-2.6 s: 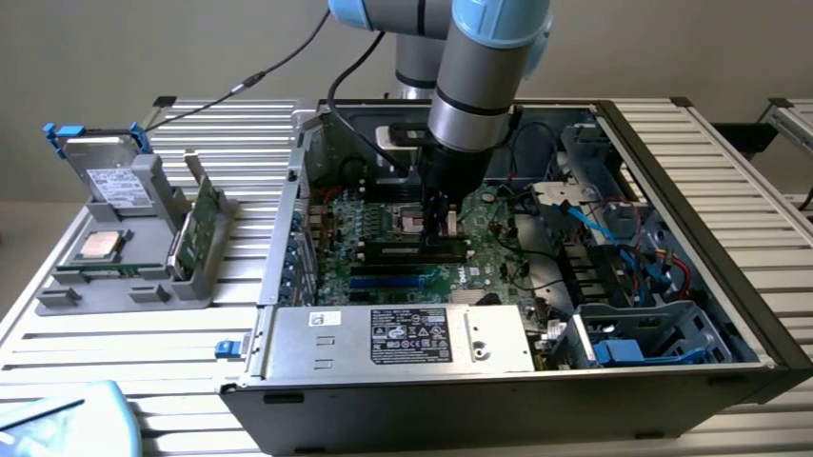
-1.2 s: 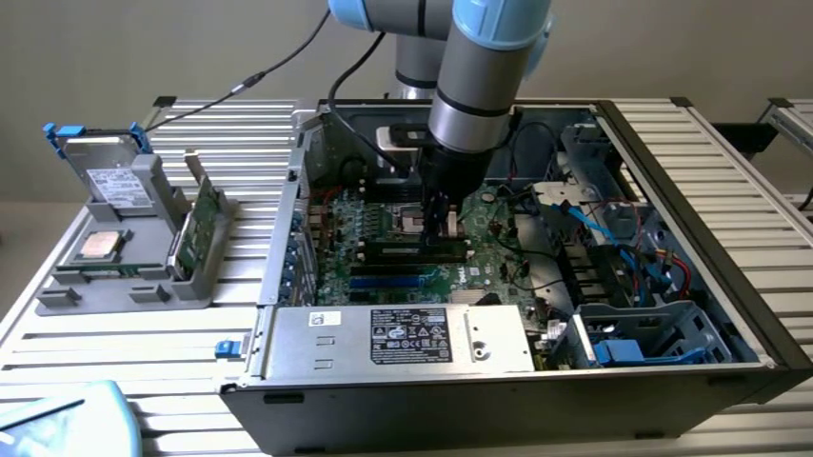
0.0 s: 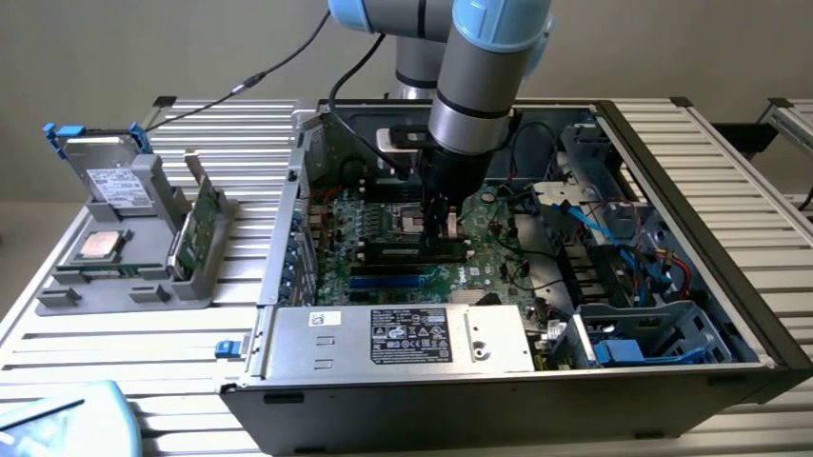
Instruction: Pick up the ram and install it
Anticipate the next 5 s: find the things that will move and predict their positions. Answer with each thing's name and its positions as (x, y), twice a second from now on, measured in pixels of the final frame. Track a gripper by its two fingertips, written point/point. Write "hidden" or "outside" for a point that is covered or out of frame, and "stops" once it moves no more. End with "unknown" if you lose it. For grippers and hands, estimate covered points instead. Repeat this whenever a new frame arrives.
gripper: (427, 247)/(427, 250) (427, 247)/(427, 250) (426, 246)/(428, 251) (425, 240)/(429, 257) (423, 236)/(427, 256) (419, 232)/(424, 252) (417, 229)/(422, 250) (418, 232)/(421, 248) (419, 238)/(420, 242) stops

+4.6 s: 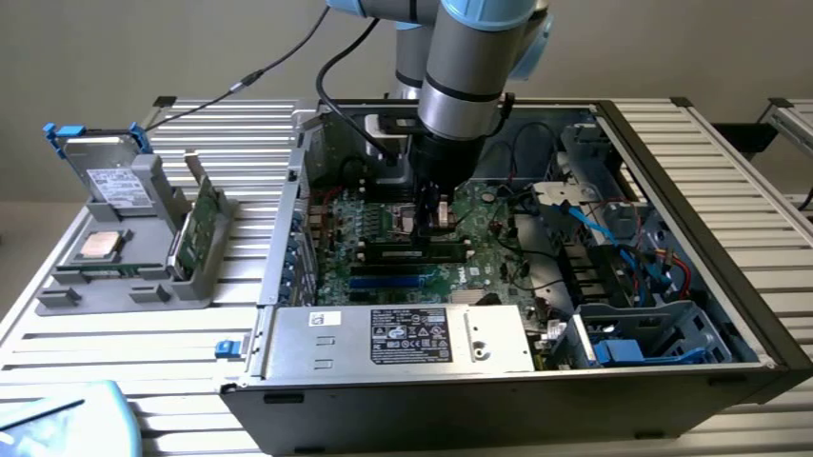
gripper: (419, 240)/(419, 240) (419, 240)/(419, 240) (419, 239)/(419, 239) (424, 239)/(424, 239) (434, 239)/(434, 240) (439, 239)/(439, 240) stops

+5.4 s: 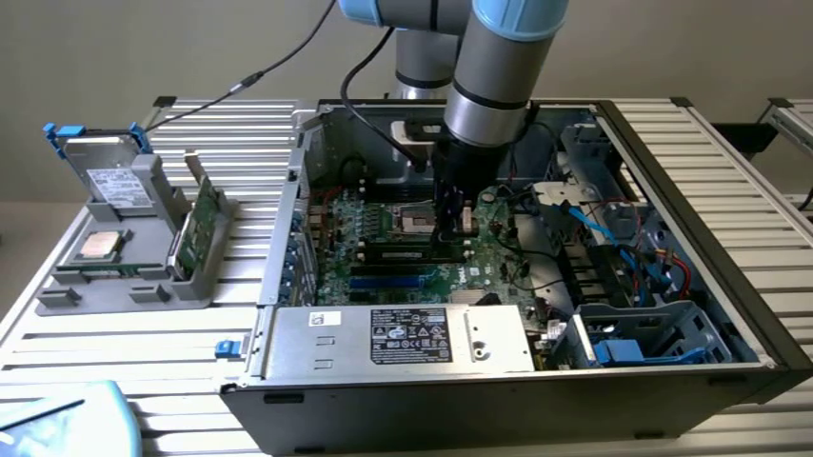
gripper: (438, 245)/(438, 245) (437, 240)/(437, 241) (430, 238)/(430, 239) (421, 238)/(421, 239) (415, 239)/(415, 239) (415, 241)/(415, 242) (415, 245)/(415, 245) (415, 249)/(415, 249) (415, 247)/(415, 248) (415, 241)/(415, 242) (419, 238)/(419, 238)

